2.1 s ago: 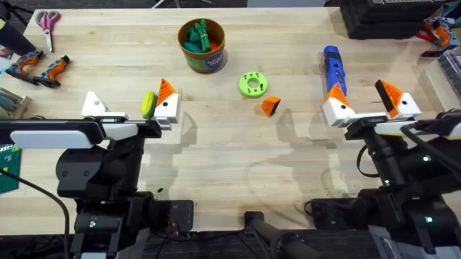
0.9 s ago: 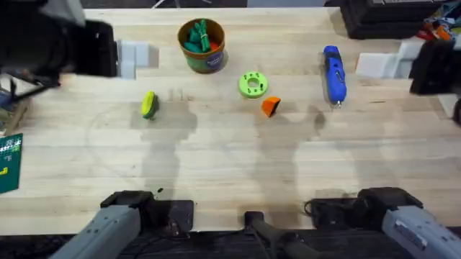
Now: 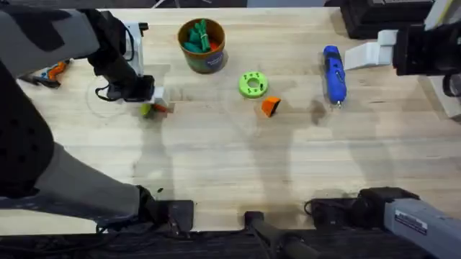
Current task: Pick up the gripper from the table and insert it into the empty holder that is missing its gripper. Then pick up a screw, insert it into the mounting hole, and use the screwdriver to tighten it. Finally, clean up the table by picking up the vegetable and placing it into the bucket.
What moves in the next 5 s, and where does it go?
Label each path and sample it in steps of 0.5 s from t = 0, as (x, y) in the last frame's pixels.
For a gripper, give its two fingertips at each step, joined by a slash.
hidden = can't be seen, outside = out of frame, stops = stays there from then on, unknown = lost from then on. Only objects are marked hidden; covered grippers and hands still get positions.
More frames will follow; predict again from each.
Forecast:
left gripper: (160, 89)/(171, 111) (161, 89)/(170, 110) (163, 60)/(175, 69) (160, 53)/(184, 58) (148, 81)/(199, 92) (157, 89)/(218, 120) (179, 95)/(233, 139) (177, 96)/(230, 132) stops
right gripper: (344, 63)/(353, 55) (344, 63)/(353, 55) (344, 63)/(353, 55) (344, 63)/(353, 55) (344, 63)/(353, 55) (344, 63)/(353, 55) (344, 63)/(353, 55) (343, 63)/(352, 55) (338, 61)/(350, 55) (333, 59)/(347, 56) (296, 81)/(314, 71)

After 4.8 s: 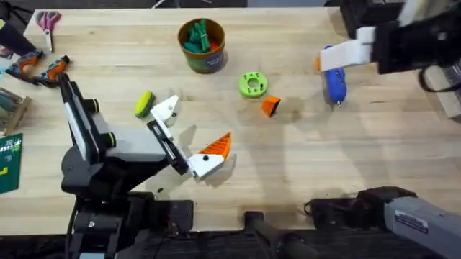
orange gripper finger: (271, 106) (271, 106) (271, 106) (271, 106) (271, 106) (270, 107) (269, 107) (267, 91) (256, 83) (242, 92) (226, 99)
right gripper: (317, 64)/(333, 59) (271, 101)/(292, 85) (256, 115)/(280, 96) (256, 118)/(278, 99) (259, 120)/(279, 101) (260, 118)/(277, 103) (267, 110)/(272, 105) (264, 93)/(270, 89) (251, 82)/(258, 86) (240, 91)/(246, 97) (224, 97)/(230, 105)

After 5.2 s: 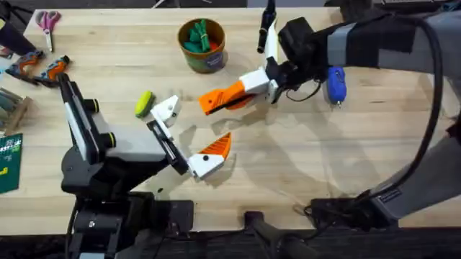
orange gripper finger: (219, 101) (203, 109) (196, 112) (193, 113) (191, 114) (188, 113) (181, 111) stops
right gripper: (216, 99)/(223, 107) (202, 107)/(210, 114) (194, 109)/(202, 117) (191, 110)/(199, 118) (189, 111)/(196, 119) (186, 109)/(193, 117) (179, 106)/(186, 115) (179, 106)/(185, 115) (176, 104)/(182, 113) stops

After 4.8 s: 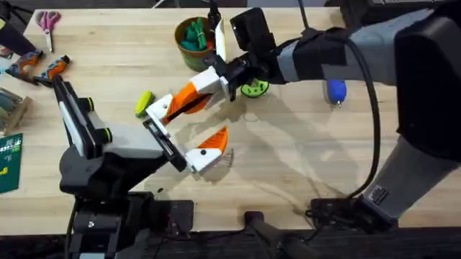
left gripper: (171, 94)/(226, 126) (174, 95)/(228, 129) (198, 101)/(231, 134) (207, 104)/(233, 137) stops
right gripper: (173, 104)/(180, 113) (171, 104)/(179, 114) (185, 90)/(190, 102) (206, 68)/(209, 78) (235, 57)/(247, 62) (247, 59)/(263, 60) (248, 71)/(263, 67) (248, 83)/(263, 74) (251, 91)/(264, 80) (255, 96)/(266, 84) (257, 93)/(265, 85)

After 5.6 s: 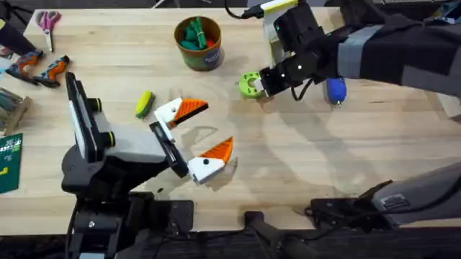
right gripper: (260, 90)/(264, 85) (262, 78)/(266, 74) (257, 68)/(260, 64) (218, 63)/(223, 59) (183, 89)/(187, 86) (162, 106)/(166, 102) (164, 107)/(168, 104) (164, 110)/(168, 106) stops

